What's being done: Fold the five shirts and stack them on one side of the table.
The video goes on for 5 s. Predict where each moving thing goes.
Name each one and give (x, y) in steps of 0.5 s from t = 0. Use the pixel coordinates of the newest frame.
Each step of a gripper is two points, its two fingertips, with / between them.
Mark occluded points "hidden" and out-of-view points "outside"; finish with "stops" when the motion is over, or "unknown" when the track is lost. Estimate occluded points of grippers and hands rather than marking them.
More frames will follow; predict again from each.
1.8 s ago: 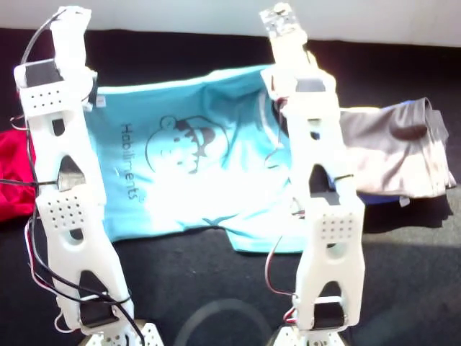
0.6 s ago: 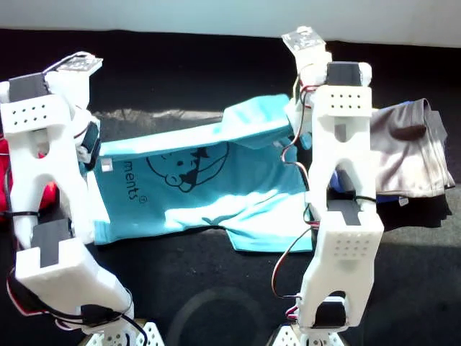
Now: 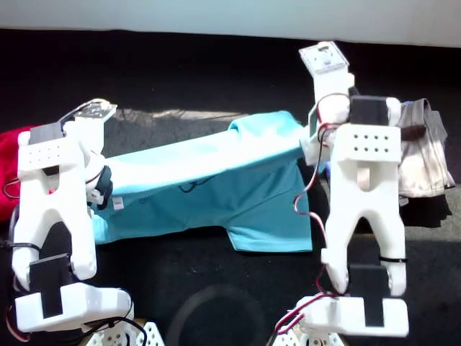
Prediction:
left gripper: (97, 210)/(101, 209) (99, 225)/(103, 224) (95, 235)/(108, 236) (82, 205)/(99, 206) (93, 177)/(104, 177) (105, 165)/(111, 163) (79, 151)/(84, 150) (84, 143)/(89, 142) (89, 150)/(94, 149) (75, 140)/(80, 138) (79, 160)/(84, 159)
right gripper: (312, 150)/(307, 151) (311, 207)/(306, 208) (312, 233)/(304, 233) (316, 211)/(304, 212) (301, 175)/(289, 176) (282, 150)/(273, 151) (288, 135)/(279, 136) (272, 125)/(264, 127) (270, 138)/(261, 140) (279, 119)/(264, 115) (291, 109)/(278, 109)

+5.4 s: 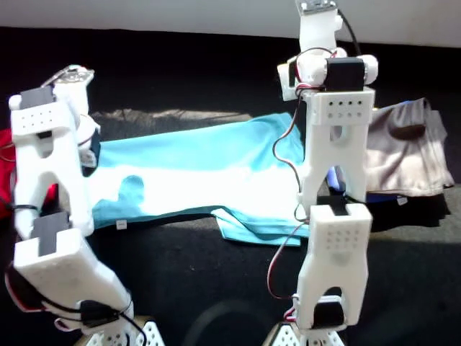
left gripper: (83, 177)/(88, 176) (95, 214)/(100, 213) (86, 223)/(91, 222) (83, 227)/(88, 226) (88, 231)/(94, 230) (88, 231)/(94, 230) (88, 231)/(94, 230) (88, 231)/(94, 230) (88, 231)/(94, 230) (87, 230)/(93, 229) (82, 224)/(88, 223)
right gripper: (300, 102)/(290, 103) (296, 162)/(287, 164) (282, 218)/(273, 221) (270, 238)/(260, 242) (265, 238)/(255, 242) (266, 227)/(257, 230) (266, 219)/(258, 222) (259, 225)/(251, 230) (252, 231)/(243, 237) (250, 228)/(241, 234) (266, 187)/(257, 191)

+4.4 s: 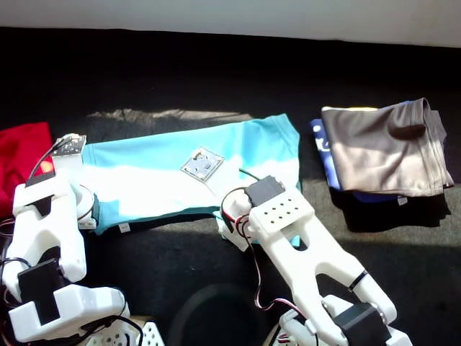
left gripper: (88, 231)/(94, 230) (83, 225)/(89, 224) (79, 219)/(84, 218) (93, 221)/(98, 221) (107, 226)/(112, 225) (102, 225)/(107, 224) stops
right gripper: (247, 236)/(238, 243) (263, 195)/(254, 200) (279, 154)/(270, 157) (291, 134)/(283, 136) (300, 127)/(292, 128) (308, 115)/(300, 117) (297, 107)/(290, 108) (269, 189)/(262, 193) (256, 242)/(245, 247) (253, 244)/(247, 247) (265, 220)/(260, 222)

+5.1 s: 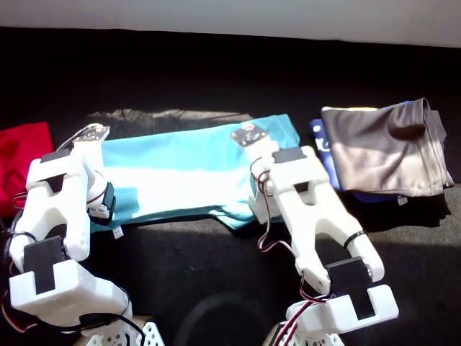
light blue T-shirt: (195, 174) (193, 172) (191, 169) (189, 167) (189, 167) (189, 167) (189, 167) (189, 167) (189, 167) (181, 168) (167, 168)
left gripper: (102, 225)/(107, 224) (102, 225)/(107, 224) (102, 225)/(107, 224) (102, 225)/(107, 224) (90, 213)/(96, 211) (78, 199)/(84, 197) (74, 189)/(87, 185) (79, 191)/(94, 187) (86, 195)/(99, 192) (80, 191)/(85, 189) (69, 180)/(74, 178)
right gripper: (268, 214)/(263, 216) (265, 185)/(260, 187) (263, 156)/(257, 158) (261, 144)/(252, 146) (233, 169)/(222, 172) (226, 165)/(217, 168) (250, 147)/(242, 149) (256, 143)/(248, 145) (256, 141)/(248, 143) (265, 151)/(257, 153) (285, 189)/(277, 191)

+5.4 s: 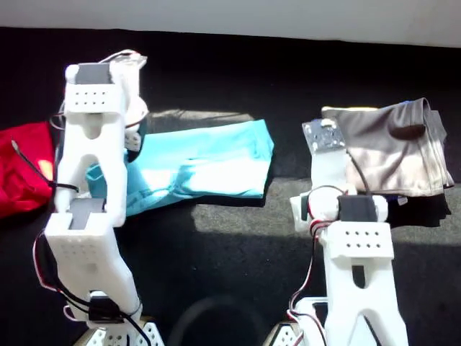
light blue T-shirt: (178, 166) (209, 164) (218, 162) (221, 163) stops
left gripper: (127, 163)/(132, 161) (207, 160)/(212, 161) (249, 159)/(254, 161) (257, 157)/(264, 160) (234, 145)/(250, 147) (233, 135)/(249, 137) (233, 130)/(247, 133) (233, 126)/(245, 129) (175, 129)/(186, 131) (124, 152)/(134, 152) (91, 175)/(102, 173)
right gripper: (309, 223)/(301, 223) (311, 261)/(303, 261) (315, 265)/(307, 264) (316, 264)/(308, 263) (316, 264)/(308, 263) (316, 264)/(308, 263) (316, 264)/(308, 263) (316, 264)/(308, 263) (324, 217)/(312, 216) (299, 170)/(281, 169) (271, 159)/(250, 158)

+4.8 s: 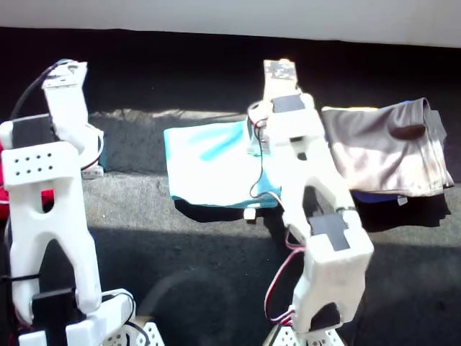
light blue T-shirt: (223, 164) (222, 166) (221, 167) (221, 169) (240, 155) (328, 138) (380, 138) (383, 140) (385, 142) (383, 145) (386, 149)
right gripper: (273, 159)/(252, 157) (269, 160)/(247, 159) (265, 162)/(242, 160) (257, 161)/(244, 161) (268, 140)/(261, 141) (325, 132)/(318, 133) (398, 130)/(392, 128) (410, 133)/(404, 132) (421, 137)/(416, 135) (421, 143)/(411, 137) (439, 141)/(426, 133)

